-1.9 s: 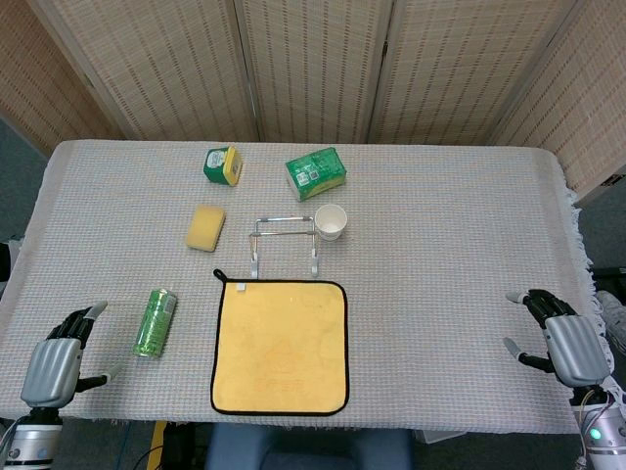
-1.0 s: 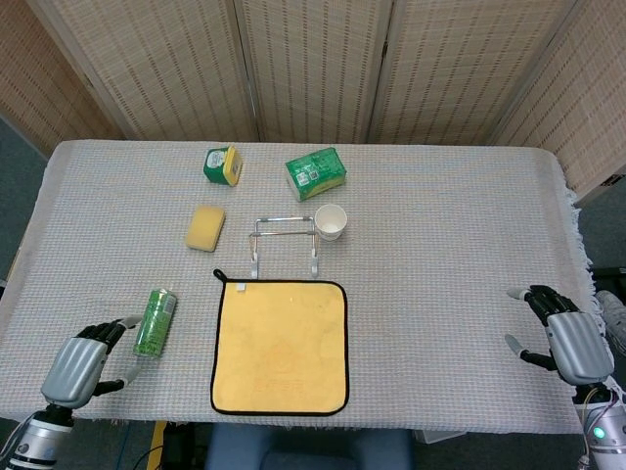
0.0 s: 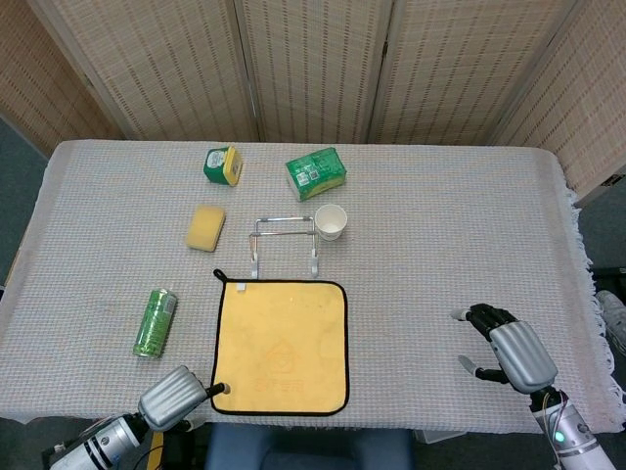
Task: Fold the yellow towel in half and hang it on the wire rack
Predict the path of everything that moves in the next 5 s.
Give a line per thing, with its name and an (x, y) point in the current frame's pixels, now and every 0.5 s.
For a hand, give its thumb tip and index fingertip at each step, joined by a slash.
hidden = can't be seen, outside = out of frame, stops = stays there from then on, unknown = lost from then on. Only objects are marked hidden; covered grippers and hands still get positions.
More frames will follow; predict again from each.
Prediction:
yellow towel with dark backing: (281, 348) (281, 348) (281, 348) (281, 347) (281, 347) (281, 347) (281, 347) (281, 346) (281, 339) (281, 326) (281, 319)
left robot hand: (203, 421)/(229, 390) (214, 415)/(236, 392) (216, 412)/(234, 391) (221, 406)/(233, 391) (222, 403)/(233, 392) (222, 403)/(233, 392) (222, 404)/(232, 393) (221, 403)/(231, 392) (218, 393)/(228, 379) (222, 358)/(225, 345) (225, 336)/(226, 323)
right robot hand: (460, 356)/(452, 313) (453, 359)/(443, 316) (457, 358)/(449, 316) (453, 359)/(444, 317) (415, 374)/(396, 337) (374, 398)/(354, 372) (351, 411)/(335, 395) (343, 407)/(329, 394) (338, 392)/(329, 382) (334, 361)/(327, 352) (330, 338)/(325, 328)

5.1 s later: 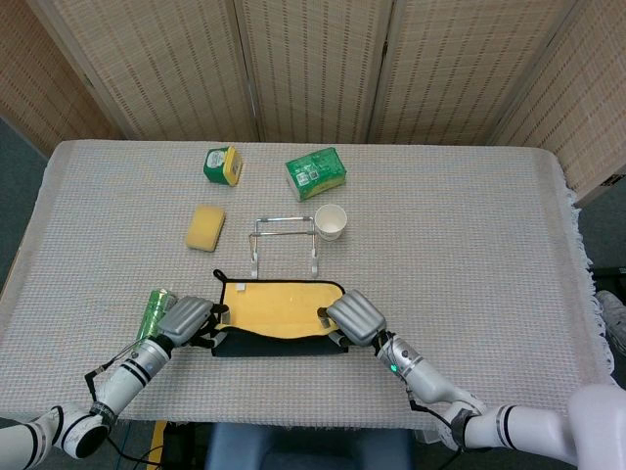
left robot hand: (226, 333)/(226, 319) (227, 315)/(226, 302) (223, 304)/(226, 284) (214, 299)/(225, 260) (206, 297)/(212, 253) (202, 300)/(207, 256) (197, 299)/(202, 254) (191, 301)/(196, 257) stops
right robot hand: (330, 334)/(325, 324) (329, 320)/(325, 310) (329, 310)/(325, 300) (327, 303)/(324, 292) (326, 296)/(321, 283) (326, 291)/(313, 266) (338, 303)/(323, 279) (349, 310)/(333, 293) (344, 311)/(328, 297) (340, 309)/(324, 298) (335, 306)/(320, 295)

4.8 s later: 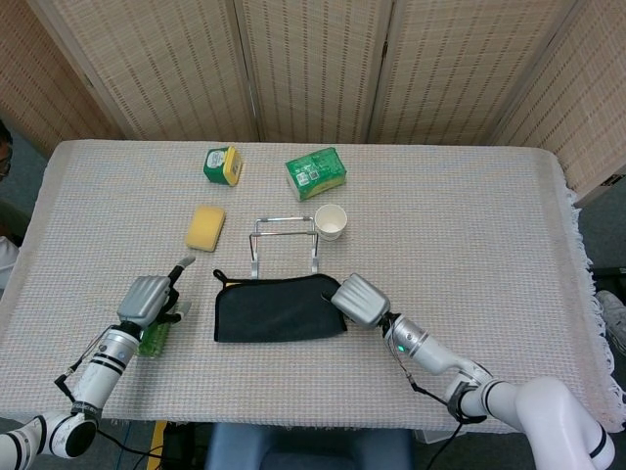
yellow towel with dark backing: (280, 308) (275, 307) (290, 289) (297, 269) (283, 249) (280, 237) (277, 230) (276, 228) (276, 242) (277, 253) (277, 253)
left robot hand: (190, 303)/(195, 258) (185, 300)/(190, 254) (175, 304)/(180, 255) (165, 308)/(171, 256) (158, 309)/(162, 259) (150, 308)/(153, 262) (145, 311)/(147, 264) (142, 312)/(142, 266) (138, 311)/(137, 264) (130, 310)/(127, 261) (119, 316)/(111, 264)
right robot hand: (338, 307)/(324, 298) (330, 305)/(315, 292) (321, 268)/(309, 253) (312, 233)/(301, 216) (294, 210)/(283, 191) (272, 196)/(262, 176) (269, 181)/(261, 161) (267, 177)/(256, 148) (274, 180)/(254, 142) (315, 204)/(297, 163) (402, 251)/(390, 205)

